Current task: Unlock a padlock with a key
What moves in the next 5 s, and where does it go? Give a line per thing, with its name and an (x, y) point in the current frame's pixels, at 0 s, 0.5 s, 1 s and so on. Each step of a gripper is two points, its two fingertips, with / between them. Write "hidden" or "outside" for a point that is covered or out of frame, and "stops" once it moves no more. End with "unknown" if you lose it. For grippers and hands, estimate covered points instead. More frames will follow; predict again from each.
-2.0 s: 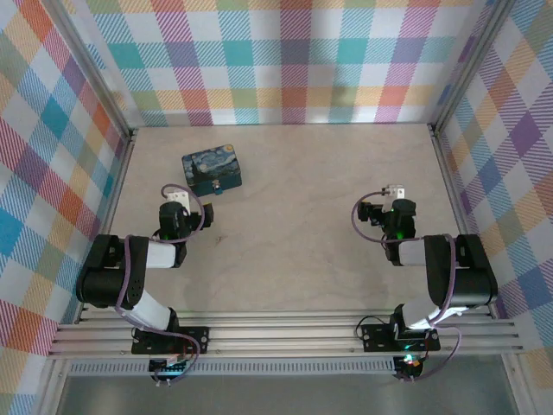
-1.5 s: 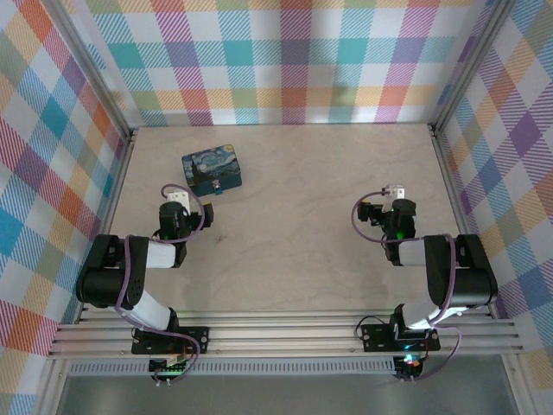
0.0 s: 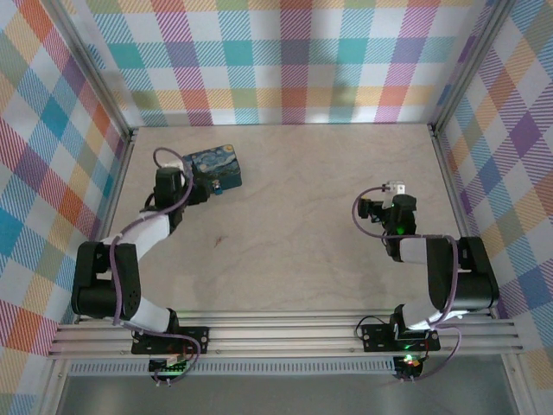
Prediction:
blue Starry Night tin box: (212, 170) (212, 170) (216, 171) (252, 178) (287, 182) (303, 183) stops
small blue padlock: (218, 190) (218, 190) (221, 191) (255, 199) (286, 203) (301, 205) stops
robot's left gripper: (171, 187)/(200, 184) (170, 172)/(194, 163) (191, 177)/(204, 172) (230, 182)/(240, 180) (264, 182)/(274, 179) (278, 181)/(288, 179) (268, 187)/(284, 184) (226, 192)/(243, 187) (206, 230)/(217, 227) (219, 235)/(228, 234) (218, 236)/(227, 236)
robot's right gripper: (369, 197)/(399, 197) (370, 178)/(399, 179) (354, 183)/(374, 188) (323, 180)/(343, 185) (310, 181)/(328, 187) (314, 186)/(332, 192) (313, 186)/(333, 192) (317, 191)/(338, 197) (295, 214)/(316, 218) (291, 219)/(312, 222) (293, 220)/(314, 224)

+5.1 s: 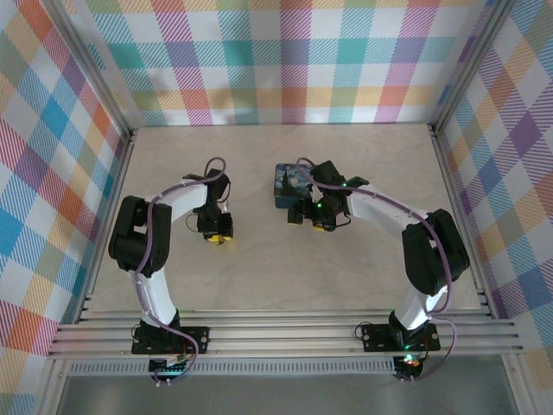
small silver keys on a ring: (219, 241) (223, 247) (241, 232) (258, 203) (269, 192) (271, 189) (270, 183) (273, 174) (278, 171) (283, 168) (285, 168)
robot's left gripper: (218, 238)/(226, 238) (223, 242)/(223, 242) (238, 229)/(238, 229) (254, 200)/(254, 200) (268, 188)/(268, 188) (268, 187)/(268, 187) (261, 186)/(267, 185) (253, 169)/(268, 169) (271, 169)/(277, 168) (277, 161)/(281, 160) (280, 159)/(284, 159)
robot's right gripper: (293, 220)/(314, 223) (292, 218)/(313, 223) (285, 207)/(303, 214) (271, 188)/(283, 196) (279, 178)/(286, 183) (274, 176)/(276, 178) (274, 179)/(274, 179) (289, 161)/(289, 160) stops

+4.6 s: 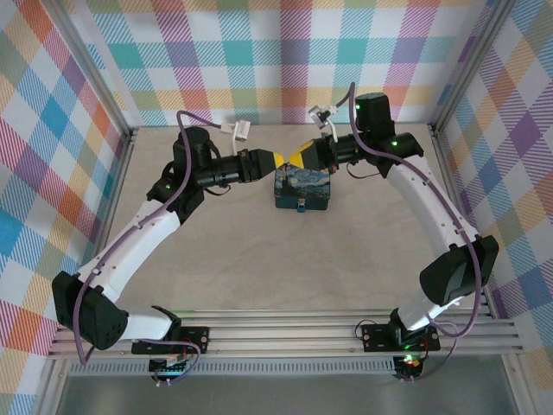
small silver keys on a ring: (284, 168) (285, 168) (286, 168) (282, 173) (275, 180) (263, 199) (251, 220) (249, 225) (247, 229) (249, 232) (250, 235)
robot's left gripper: (278, 160)/(282, 160) (280, 160)/(284, 159) (281, 163)/(284, 163) (284, 162)/(284, 162) (273, 172)/(273, 172) (258, 203)/(258, 203) (246, 218)/(246, 218) (244, 225)/(244, 225) (243, 225)/(243, 225) (241, 228)/(241, 228) (239, 228)/(239, 228)
robot's right gripper: (291, 159)/(292, 158) (291, 158)/(291, 158) (291, 158)/(291, 157) (290, 156)/(290, 156) (292, 157)/(298, 156) (287, 202)/(299, 203) (298, 208)/(311, 209) (297, 205)/(310, 205) (300, 200)/(311, 201) (300, 202)/(309, 202) (300, 202)/(306, 202)

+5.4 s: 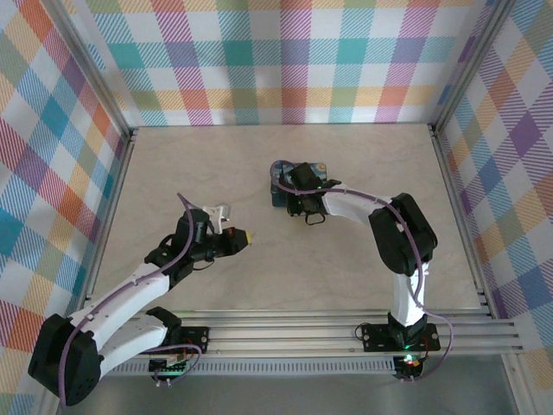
small silver keys on a ring: (251, 238) (262, 238) (275, 232) (284, 222) (286, 218) (286, 217) (286, 214) (286, 211) (287, 210) (289, 208) (292, 207)
robot's left gripper: (249, 235)/(249, 235) (259, 239)/(259, 239) (274, 230)/(274, 230) (283, 217)/(284, 217) (285, 215)/(285, 215) (284, 214)/(284, 214) (284, 210)/(284, 210) (284, 209)/(284, 209) (285, 208)/(285, 208) (287, 203)/(287, 203) (290, 206)/(290, 206)

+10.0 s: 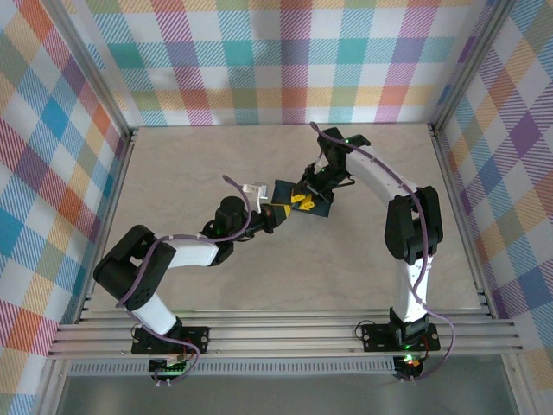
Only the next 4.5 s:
small blue padlock: (296, 205) (296, 205) (297, 205) (298, 204) (299, 208) hidden hidden (306, 212) stops
small silver keys on a ring: (292, 207) (288, 215) (291, 213) (293, 210) (290, 214) (279, 222) (266, 226) (270, 194) (285, 197) (292, 194)
robot's left gripper: (289, 206)/(289, 206) (286, 214)/(286, 214) (288, 209)/(288, 209) (292, 209)/(292, 209) (291, 212)/(291, 212) (274, 226)/(274, 226) (263, 225)/(263, 225) (269, 196)/(269, 196) (282, 199)/(282, 199) (289, 197)/(289, 197)
robot's right gripper: (295, 202)/(300, 205) (295, 201)/(300, 205) (295, 202)/(300, 205) (297, 200)/(302, 204) (297, 204)/(302, 207) (301, 212)/(306, 214) (296, 212)/(310, 216) (299, 191)/(309, 198) (289, 179)/(297, 189) (288, 182)/(296, 191)

